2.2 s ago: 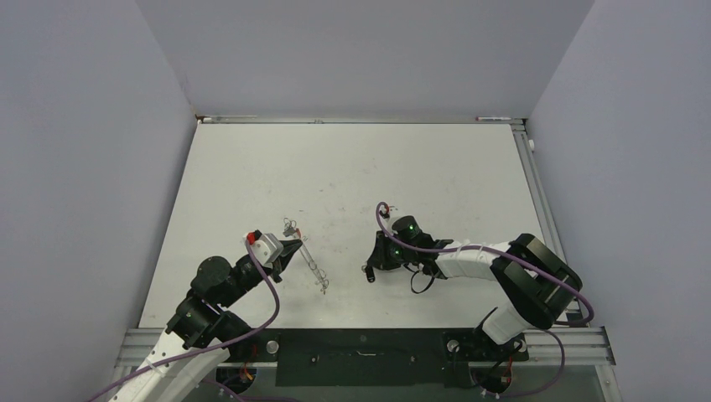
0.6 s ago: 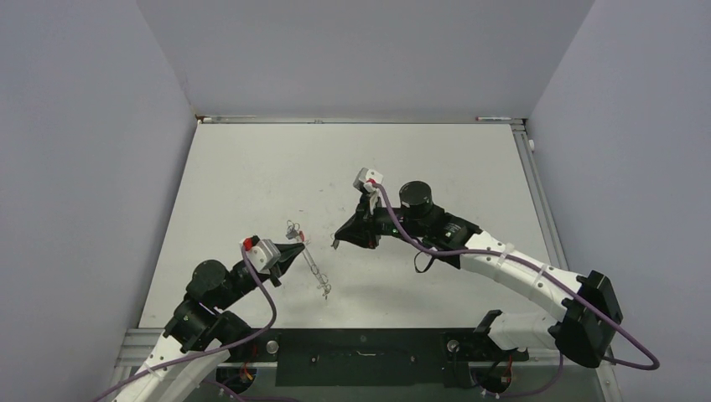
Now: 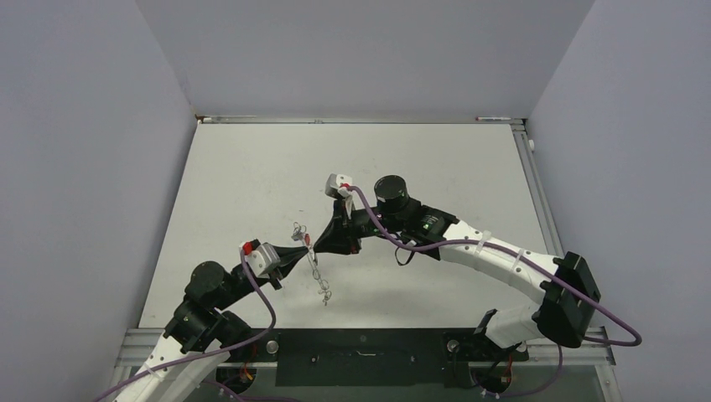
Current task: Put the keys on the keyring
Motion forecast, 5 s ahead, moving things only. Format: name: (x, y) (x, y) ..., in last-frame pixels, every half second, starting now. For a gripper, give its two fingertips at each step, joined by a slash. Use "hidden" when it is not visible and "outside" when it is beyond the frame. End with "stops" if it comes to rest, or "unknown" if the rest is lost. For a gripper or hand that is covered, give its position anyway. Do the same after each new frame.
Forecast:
robot's right gripper: (314, 249)/(315, 245) (316, 247)/(316, 244) (316, 247)/(316, 244) (315, 246)/(316, 243) (315, 247)/(315, 244) (315, 251)/(318, 235) (322, 250)/(322, 230) (317, 263)/(313, 243) (314, 261)/(310, 244) (308, 255)/(306, 242) (308, 256)/(306, 242)

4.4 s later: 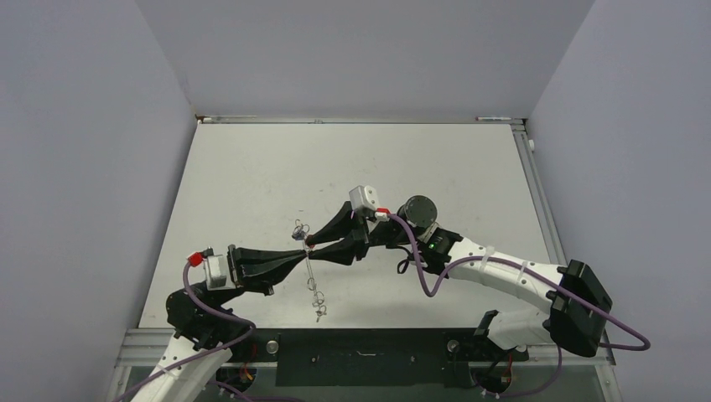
metal keyring holder with small rings: (310, 269) (311, 269) (312, 269) (312, 267) (315, 268) (318, 273) (325, 277) (329, 281) (330, 284) (329, 283) (328, 275)
black-headed key: (311, 254) (313, 256) (314, 257) (314, 258) (317, 259) (327, 264) (336, 268) (341, 272) (341, 273) (338, 272) (333, 268)
red-headed key: (309, 240) (309, 238) (310, 237) (312, 235) (316, 237) (323, 247) (334, 250) (342, 251) hidden hidden (333, 250)
robot's left gripper: (304, 250)/(305, 252) (304, 249)/(304, 252) (303, 249)/(304, 251) (302, 248)/(303, 250) (303, 244)/(306, 250) (308, 248)/(313, 261) (322, 255)/(325, 268) (325, 255)/(327, 266) (328, 257)/(330, 267) (332, 262)/(332, 265) (325, 253)/(325, 256)
robot's right gripper: (308, 255)/(306, 241) (308, 256)/(306, 242) (307, 255)/(305, 245) (305, 252)/(304, 247) (307, 251)/(307, 246) (320, 258)/(320, 254) (331, 264)/(330, 259) (334, 267)/(334, 263) (334, 268)/(333, 264) (333, 268)/(333, 264) (337, 267)/(336, 239)

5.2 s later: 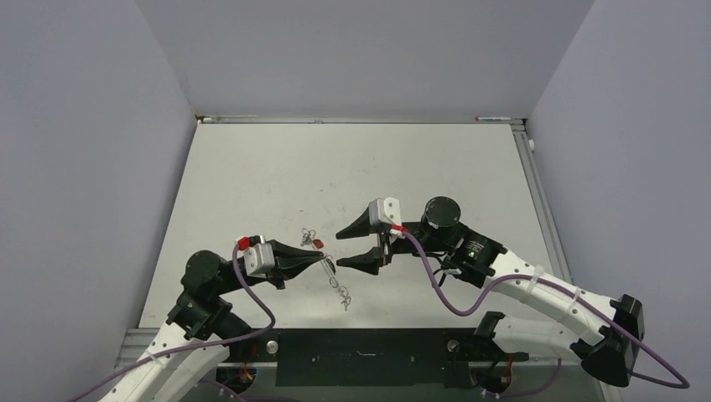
metal keyring holder with small rings: (328, 269) (325, 271) (321, 275) (321, 273) (322, 271) (321, 272) (321, 274) (322, 279) (323, 284) stops
robot's left gripper: (323, 252)/(324, 255) (321, 252)/(321, 254) (320, 252)/(320, 255) (319, 252)/(320, 255) (320, 252)/(320, 255) (320, 252)/(320, 255) (319, 252)/(320, 254) (319, 252)/(320, 254) (317, 244)/(322, 261) (325, 253)/(329, 269) (329, 262)/(330, 274)
robot's right gripper: (336, 261)/(335, 236) (327, 261)/(325, 245) (323, 262)/(322, 252) (323, 259)/(323, 255) (325, 260)/(324, 250) (324, 263)/(322, 251) (320, 260)/(319, 254) (320, 259)/(319, 254) (328, 262)/(328, 257) (327, 274)/(327, 269) (331, 273)/(331, 268)

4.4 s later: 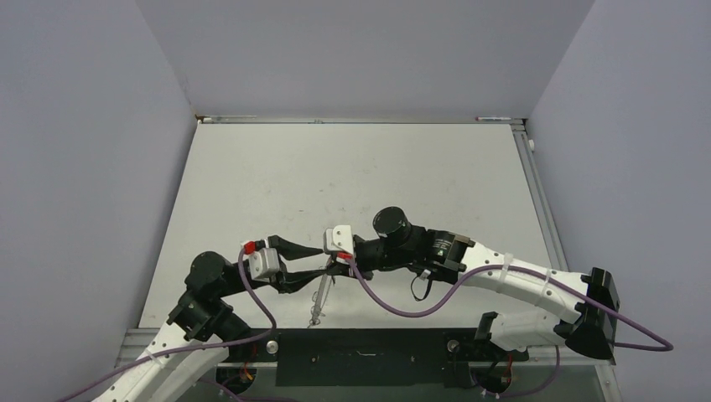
robot's left gripper: (323, 251)/(327, 268) (328, 260)/(330, 273) (331, 269)/(332, 277) (332, 273)/(333, 276) (329, 272)/(329, 274) (325, 269)/(325, 271) stops
robot's right gripper: (327, 272)/(327, 267) (331, 273)/(331, 268) (332, 275)/(332, 270) (332, 279)/(332, 274) (326, 280)/(325, 260) (330, 269)/(330, 251) (328, 268)/(327, 257) (329, 267)/(329, 259) (326, 268)/(325, 260) stops

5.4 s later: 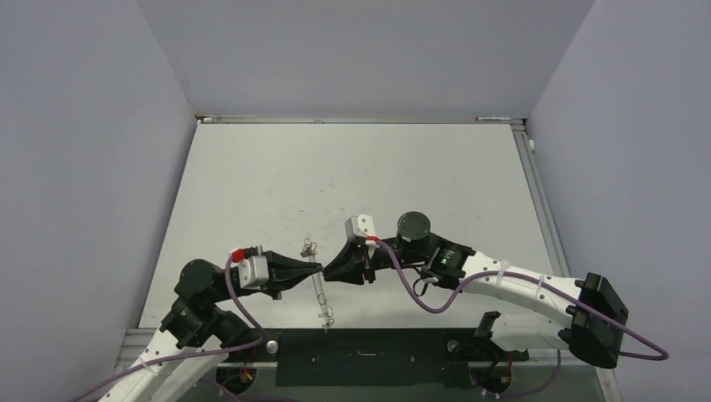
metal keyring holder with small rings: (318, 284) (319, 284) (320, 283) (319, 283) (317, 282) (316, 282) (316, 281) (329, 282) (334, 285) (338, 291) (335, 294)
red-headed key: (313, 257) (324, 255) (329, 254) (325, 253) (319, 253) (320, 253) (324, 252) (332, 253) hidden hidden hidden
robot's left gripper: (321, 264)/(322, 267) (321, 263)/(321, 266) (320, 263)/(321, 266) (320, 263)/(320, 266) (319, 262)/(320, 264) (318, 261)/(319, 264) (318, 259)/(319, 262) (318, 256)/(321, 272) (331, 266)/(332, 276) (338, 277)/(337, 287) (336, 275)/(336, 287)
robot's right gripper: (324, 278)/(323, 271) (326, 283)/(324, 269) (323, 277)/(322, 265) (319, 272)/(317, 263) (316, 274)/(315, 263) (315, 272)/(314, 264) (315, 270)/(314, 265) (334, 270)/(334, 265) (344, 280)/(343, 275) (345, 284)/(344, 280) (342, 286)/(342, 281)

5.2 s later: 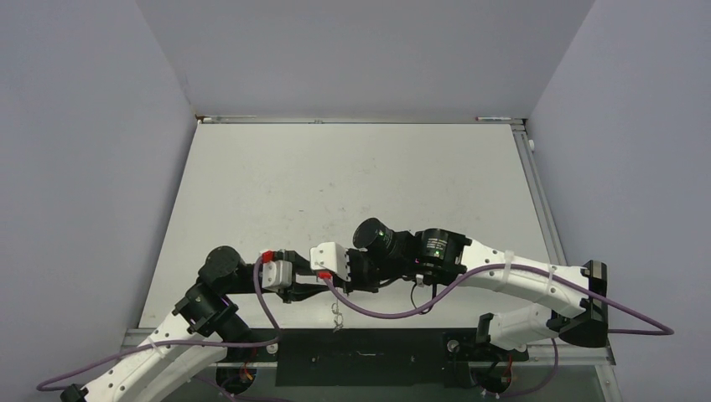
metal keyring holder with small rings: (334, 292) (339, 298) (340, 304) (324, 286) (319, 283) (308, 284) stops
black-headed key: hidden (348, 291) (348, 291) (333, 281) (326, 284) (319, 277) stops
red-headed key: hidden hidden hidden (328, 259) (332, 256) (326, 260) (320, 257) (318, 254) stops
robot's left gripper: (335, 274)/(336, 285) (336, 273)/(336, 284) (338, 280)/(338, 283) (324, 269)/(325, 271) (317, 268)/(318, 271) (307, 263)/(308, 266) (308, 257)/(308, 259) stops
robot's right gripper: (341, 286)/(341, 281) (340, 288)/(340, 283) (340, 287)/(339, 282) (345, 287)/(347, 251) (328, 272)/(333, 242) (325, 265)/(326, 243) (315, 267)/(315, 255) (312, 266)/(313, 258) (314, 267)/(316, 252) (316, 263)/(316, 256) (314, 261)/(314, 257)

